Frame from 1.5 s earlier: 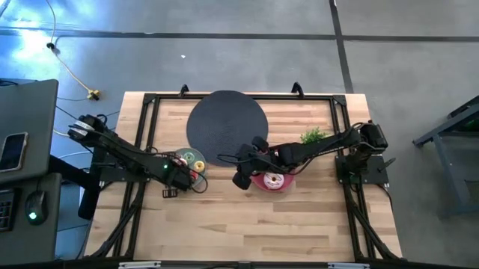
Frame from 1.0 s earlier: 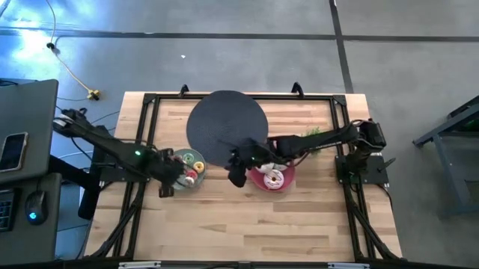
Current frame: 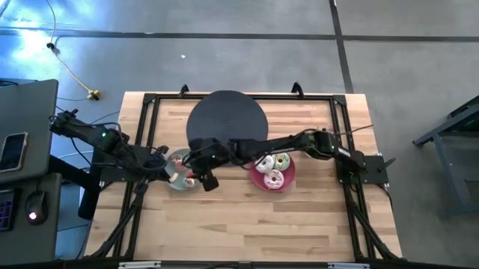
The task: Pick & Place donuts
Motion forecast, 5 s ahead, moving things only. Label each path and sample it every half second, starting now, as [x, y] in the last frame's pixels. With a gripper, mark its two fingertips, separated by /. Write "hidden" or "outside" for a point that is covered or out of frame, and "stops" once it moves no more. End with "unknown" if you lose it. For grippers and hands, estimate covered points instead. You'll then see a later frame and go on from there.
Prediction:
small light green donut: [173, 177] [177, 177] [181, 177] [181, 176] [183, 176] [184, 176] [185, 172] [184, 170] [186, 170] stops
robot's left gripper: [171, 181]/[171, 181] [179, 178]/[179, 178] [180, 179]/[180, 179] [180, 174]/[179, 176] [178, 169]/[172, 181] [171, 140]/[168, 155] [174, 143]/[170, 157] [174, 144]/[170, 158] [173, 148]/[168, 162] [181, 153]/[177, 165] [185, 158]/[181, 167]
robot's right gripper: [187, 176]/[183, 164] [184, 180]/[179, 169] [187, 183]/[183, 175] [185, 179]/[184, 177] [187, 172]/[187, 171] [186, 178]/[186, 178] [183, 172]/[184, 172] [181, 173]/[185, 170] [184, 174]/[187, 169] [190, 175]/[193, 169] [192, 174]/[194, 167]

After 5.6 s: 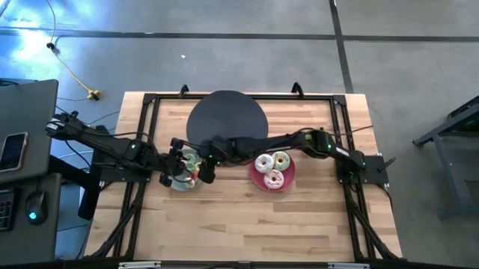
robot's left gripper: [188, 160]/[186, 166] [191, 160]/[189, 166] [195, 154]/[195, 161] [187, 157]/[187, 164] [197, 170]/[197, 176] [181, 152]/[181, 158] [177, 148]/[177, 154] [185, 156]/[185, 160] [189, 157]/[188, 161] stops
robot's right gripper: [199, 166]/[202, 159] [202, 172]/[204, 163] [232, 165]/[235, 157] [277, 148]/[278, 142] [280, 162]/[277, 154] [297, 159]/[293, 151] [303, 157]/[300, 149] [300, 160]/[298, 151] [296, 163]/[295, 154] [294, 155]/[295, 147] [294, 155]/[295, 147]

